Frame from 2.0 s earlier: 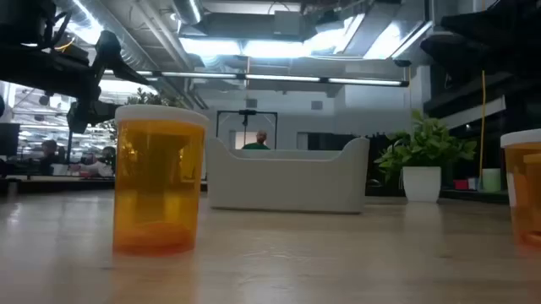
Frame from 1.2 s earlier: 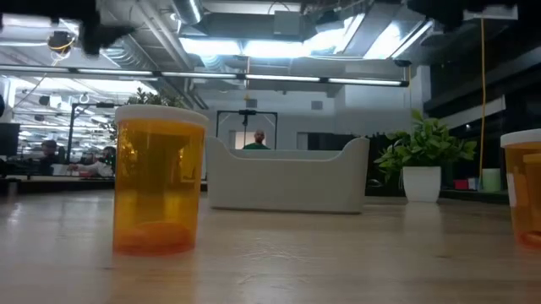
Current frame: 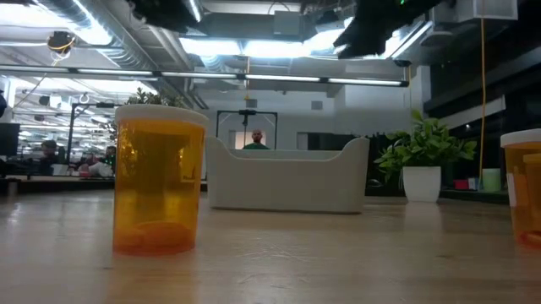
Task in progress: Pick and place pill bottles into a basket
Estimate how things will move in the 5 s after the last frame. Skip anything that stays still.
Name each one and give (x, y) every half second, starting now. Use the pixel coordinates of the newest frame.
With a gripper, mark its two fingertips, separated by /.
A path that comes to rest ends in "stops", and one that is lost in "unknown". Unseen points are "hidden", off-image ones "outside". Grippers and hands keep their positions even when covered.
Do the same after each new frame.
robot's left gripper: (188, 31)/(199, 27) (169, 63)/(172, 65) (154, 73)/(148, 69) (155, 11)/outside (126, 58)/(104, 16) (130, 53)/(110, 12) (130, 54)/(112, 11) (129, 54)/(112, 11) (130, 55)/(115, 13) stops
robot's right gripper: (333, 47)/(338, 59) (324, 96)/(327, 106) (318, 102)/(318, 109) (307, 96)/(306, 103) (307, 95)/(305, 102) (312, 114)/(309, 118) (317, 150)/(314, 151) (315, 159)/(314, 159) (319, 169)/(318, 168) (314, 172)/(313, 171) (314, 172)/(314, 171)

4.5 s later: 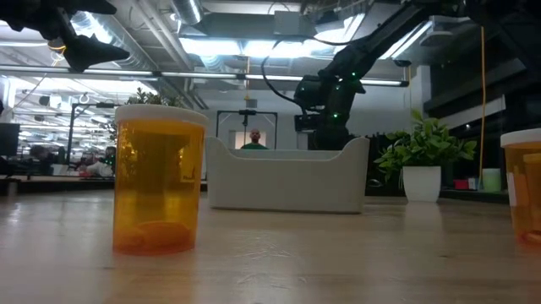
amber pill bottle with white cap: hidden hidden hidden hidden (298, 117) (311, 36) (331, 28) (321, 111) (326, 155) (325, 166) (314, 181)
robot's right gripper: (314, 172)/(313, 171) (314, 172)/(314, 171) (311, 171)/(310, 171) (306, 170)/(304, 170) (297, 121)/(295, 122) (309, 8)/(303, 20) (333, 16)/(324, 31) (319, 106)/(311, 112) (325, 147)/(318, 150) (322, 146)/(313, 151) (312, 82)/(301, 94)

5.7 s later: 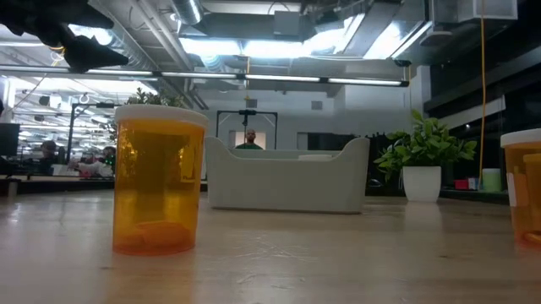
amber pill bottle with white cap: (538, 189) (538, 189) (538, 189) (538, 189) (538, 189) (538, 189) (538, 189) (513, 142) (413, 114) (309, 87) (282, 123)
robot's left gripper: (130, 63)/(114, 29) (133, 72)/(124, 42) (137, 84)/(132, 55) (139, 82)/(132, 52) (139, 83)/(133, 52) (139, 83)/(133, 52) (141, 79)/(135, 47) (141, 79)/(135, 47) (148, 65)/(143, 33) stops
robot's right gripper: outside outside/(514, 104) outside/(512, 138) outside/(512, 151) outside/(529, 190) outside/(519, 188) outside/(523, 188) (513, 137)/(491, 148) (354, 7)/(348, 23) (279, 48)/(273, 57) (270, 119)/(263, 124)

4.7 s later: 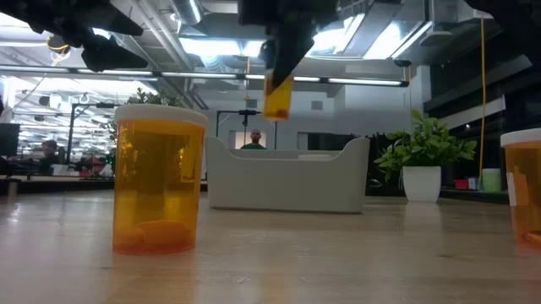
amber pill bottle with white cap: (314, 181) (314, 181) (318, 181) (323, 181) (331, 181) (336, 181) stops
amber pill bottle with white cap: (278, 95) (285, 148) (288, 174) (290, 178) (294, 181) stops
robot's left gripper: (149, 65)/(143, 35) (149, 65)/(143, 35) (149, 65)/(143, 35) (149, 65)/(143, 35) (149, 65)/(143, 34) (148, 64)/(140, 32) (150, 66)/(141, 37) (158, 20)/outside (82, 30)/outside (38, 64)/outside (13, 78)/outside
robot's right gripper: (274, 87)/(267, 93) (278, 147)/(270, 150) (285, 168)/(277, 169) (281, 168)/(276, 170) (293, 172)/(287, 173) (291, 157)/(284, 158) (287, 72)/(283, 78) outside outside/(400, 0) outside outside

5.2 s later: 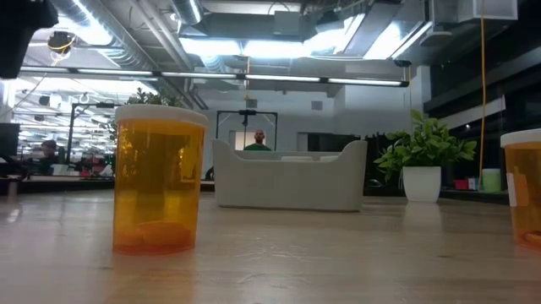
amber pill bottle with white cap: hidden hidden hidden hidden hidden hidden (116, 83) (186, 66) (231, 81) (244, 116) (254, 141)
robot's left gripper: (3, 81)/outside outside outside outside outside (21, 146)/outside (134, 80)/(129, 64) (210, 45)/(208, 32) (244, 77)/(239, 69) (248, 119)/(240, 115) (263, 134)/(257, 131)

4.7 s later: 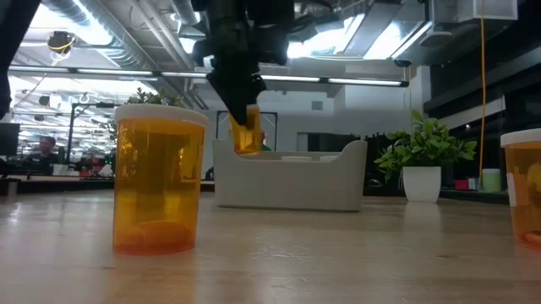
amber pill bottle with white cap: (246, 130) (259, 149) (258, 158) (257, 168) (257, 175) stops
robot's left gripper: (251, 129)/(244, 124) (264, 146)/(257, 144) (264, 160)/(258, 159) (264, 167)/(257, 166) (265, 167)/(258, 164) (266, 167)/(259, 164) (262, 166)/(255, 163) (279, 118)/(274, 112) (264, 20)/(269, 20) outside outside
robot's right gripper: outside outside outside outside outside outside outside outside outside outside/(408, 17) outside

